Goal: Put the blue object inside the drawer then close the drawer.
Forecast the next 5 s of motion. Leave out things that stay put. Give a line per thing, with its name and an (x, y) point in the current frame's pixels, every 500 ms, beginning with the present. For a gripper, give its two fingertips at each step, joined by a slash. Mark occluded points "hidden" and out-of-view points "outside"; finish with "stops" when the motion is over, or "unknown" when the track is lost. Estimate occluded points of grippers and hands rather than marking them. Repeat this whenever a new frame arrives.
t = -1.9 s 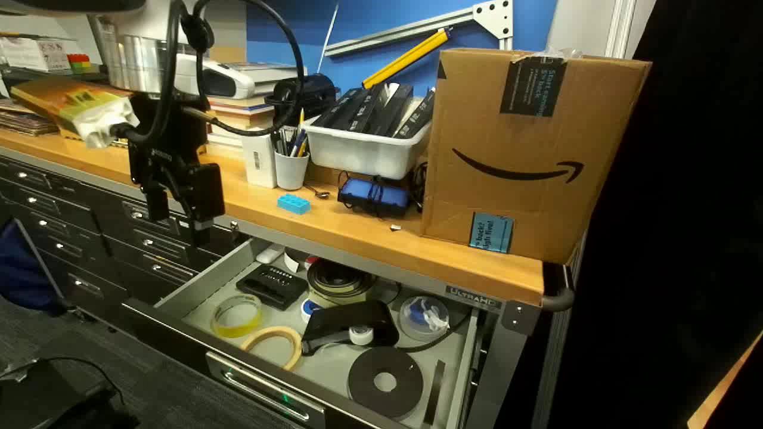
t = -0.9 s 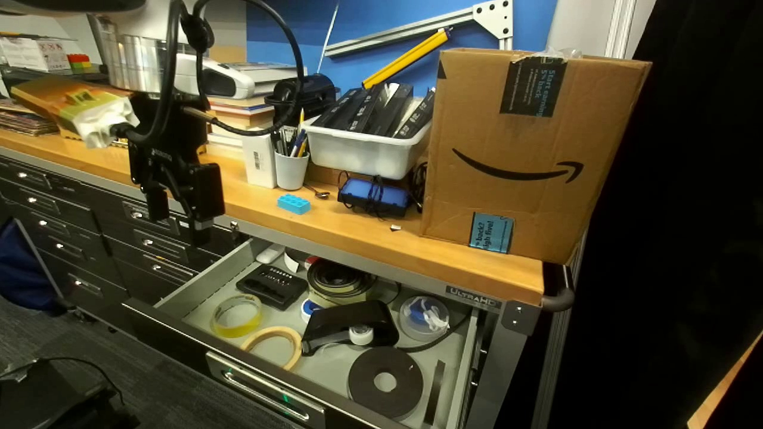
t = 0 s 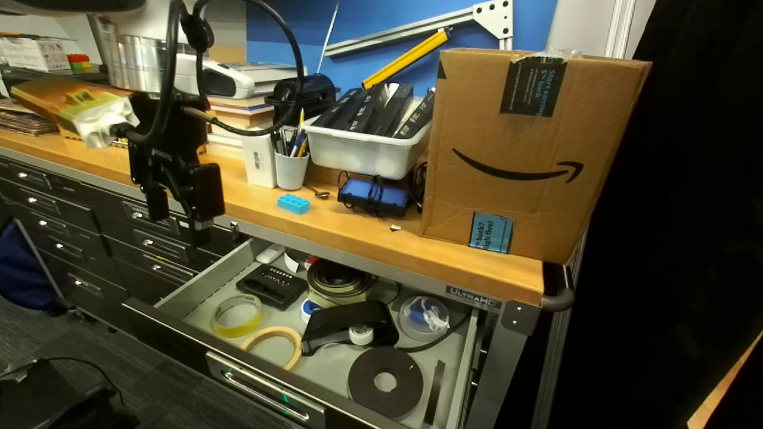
gripper: (201, 244)/(163, 221) (208, 241)/(171, 219) (223, 235)/(186, 214) (223, 235)/(186, 214) (223, 235)/(186, 214) (221, 239)/(185, 218) (214, 255)/(175, 232) (224, 249)/(185, 229) (240, 215)/(200, 205) (276, 194)/(242, 189) (307, 200)/(276, 194)

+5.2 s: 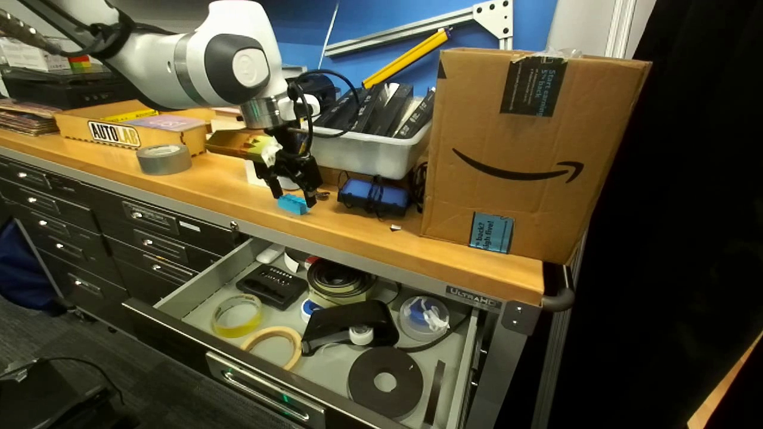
black drawer with metal handle: (320, 340) (320, 340) (320, 340) (320, 340) (320, 340) (320, 340) (320, 340) (327, 335) (339, 327) (351, 319) (359, 307)
gripper: (312, 205)/(281, 198) (311, 210)/(281, 201) (307, 216)/(278, 204) (300, 213)/(287, 206) (297, 229)/(287, 223) (303, 293)/(292, 285) (293, 329)/(266, 307) (263, 402)/(227, 364) outside/(217, 389) (283, 374)/(258, 341) (318, 324)/(297, 301)

